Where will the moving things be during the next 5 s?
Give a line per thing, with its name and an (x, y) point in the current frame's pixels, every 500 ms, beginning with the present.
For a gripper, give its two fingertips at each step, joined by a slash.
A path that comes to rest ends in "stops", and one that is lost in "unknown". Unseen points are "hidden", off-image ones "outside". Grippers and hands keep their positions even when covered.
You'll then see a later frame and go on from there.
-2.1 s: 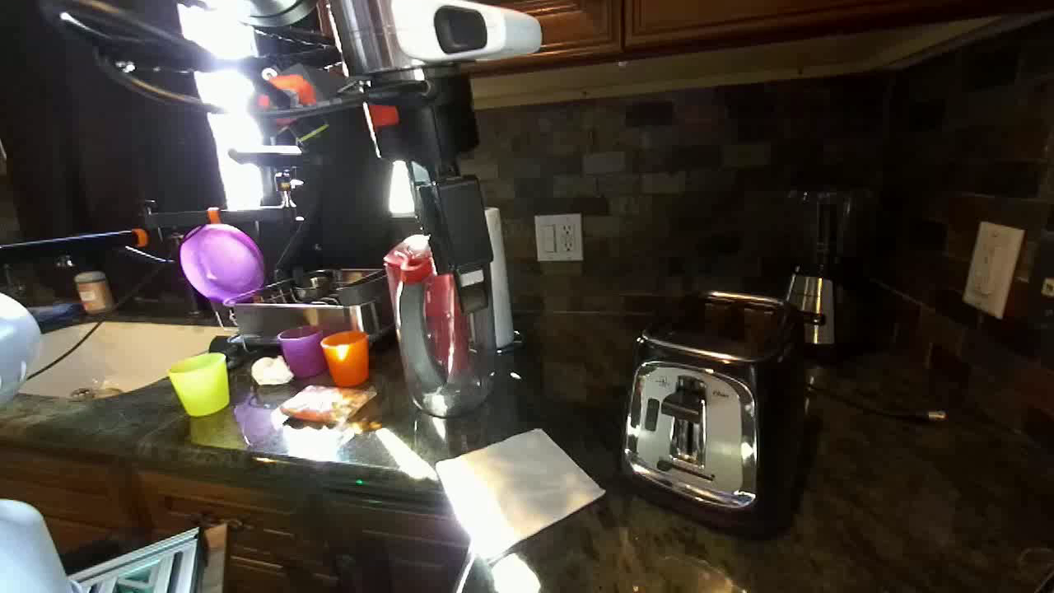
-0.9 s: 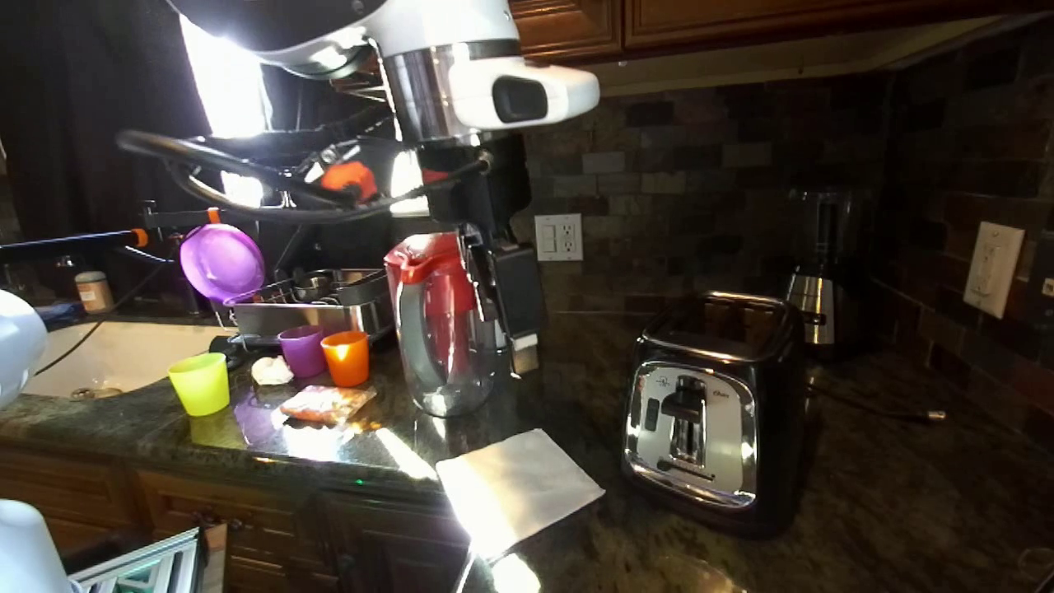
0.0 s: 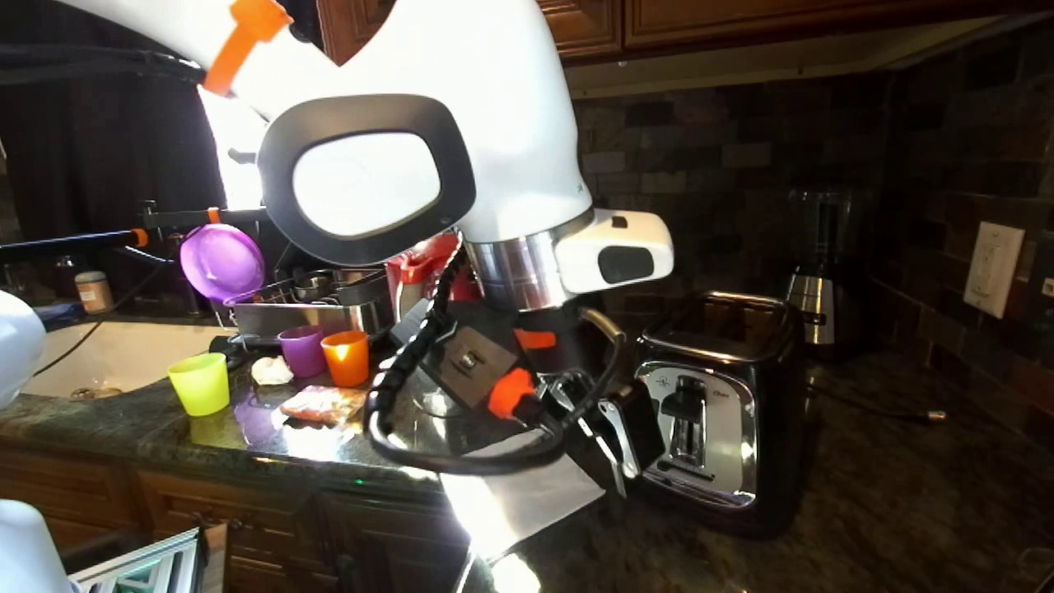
gripper: (628, 484)/(561, 434) (645, 520)/(568, 469) (654, 513)/(575, 463) (666, 480)/(586, 437) (686, 484)/(607, 441) (700, 499)/(621, 455) (706, 490)/(627, 450) (711, 502)/(631, 461) (710, 500)/(641, 466) (707, 500)/(643, 468) (696, 497)/(651, 475)

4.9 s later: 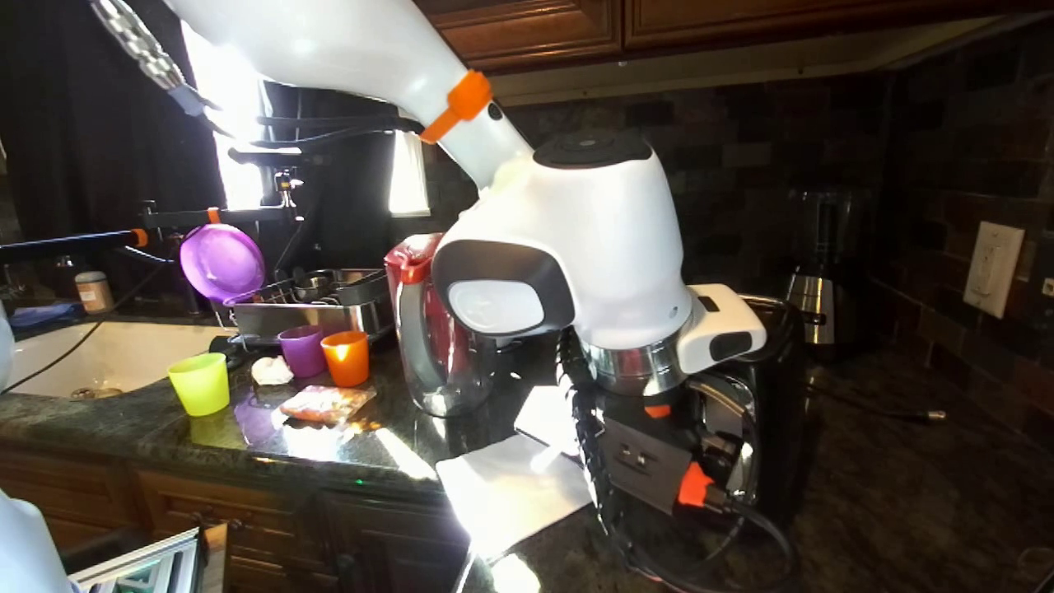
black and chrome toaster: (716, 412) (716, 412) (716, 412) (716, 412) (716, 412) (718, 412) (724, 413) (734, 413) stops
gripper: (699, 498)/(649, 474) (690, 495)/(654, 478) (682, 492)/(659, 481) (676, 489)/(663, 484) (672, 491)/(671, 491) (675, 492)/(674, 491) (691, 494)/(690, 493) (719, 485)/(718, 485) (740, 496)/(705, 481) (764, 517)/(676, 481) (746, 520)/(655, 481)

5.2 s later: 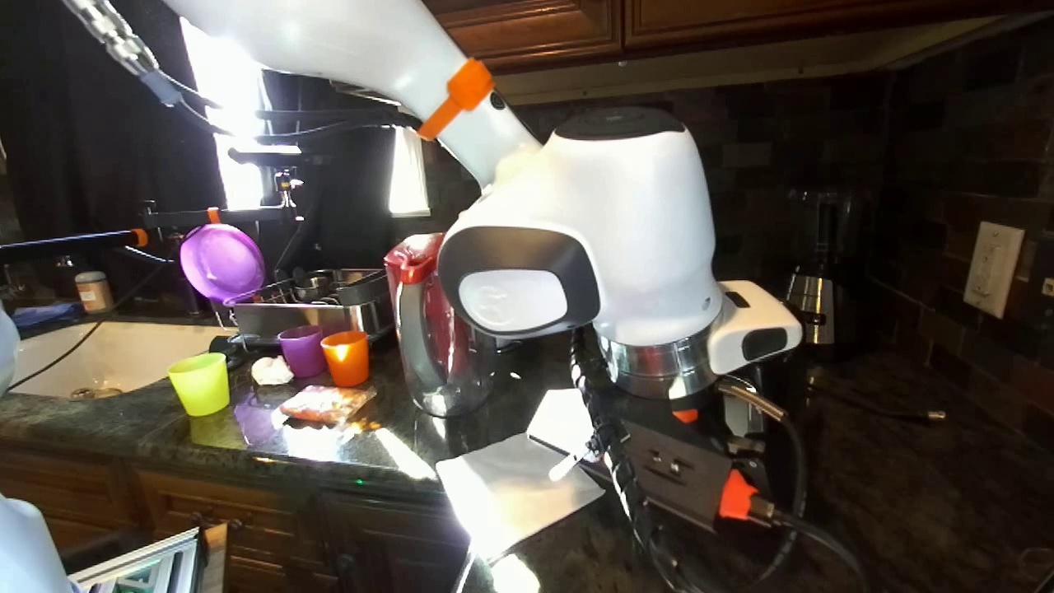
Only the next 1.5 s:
gripper: (739, 517)/(650, 477) (726, 513)/(639, 473) (710, 510)/(622, 470) (704, 492)/(615, 454)

